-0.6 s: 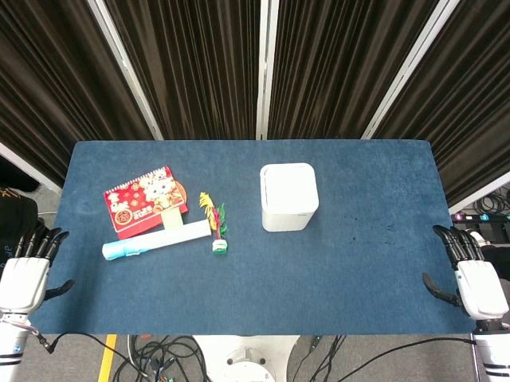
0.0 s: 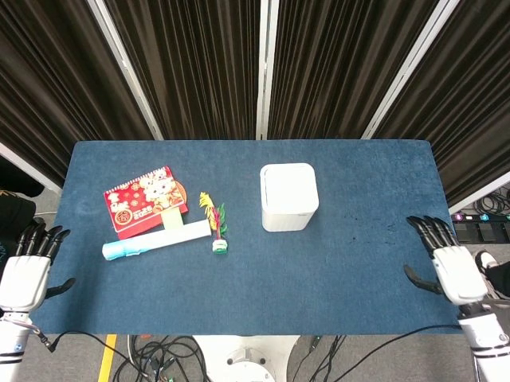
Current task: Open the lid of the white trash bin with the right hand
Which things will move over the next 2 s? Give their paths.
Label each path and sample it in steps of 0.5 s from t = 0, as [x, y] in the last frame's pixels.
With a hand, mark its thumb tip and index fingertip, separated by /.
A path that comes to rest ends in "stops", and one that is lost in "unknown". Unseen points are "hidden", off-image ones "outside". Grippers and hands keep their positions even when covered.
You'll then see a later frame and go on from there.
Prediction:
white trash bin lid: [289, 187] [289, 187] [286, 186] [290, 171] [289, 163]
right hand: [405, 267]/[407, 218] [329, 232]/[312, 195] [300, 225]/[284, 198] [332, 217]/[321, 181] [408, 260]/[414, 216]

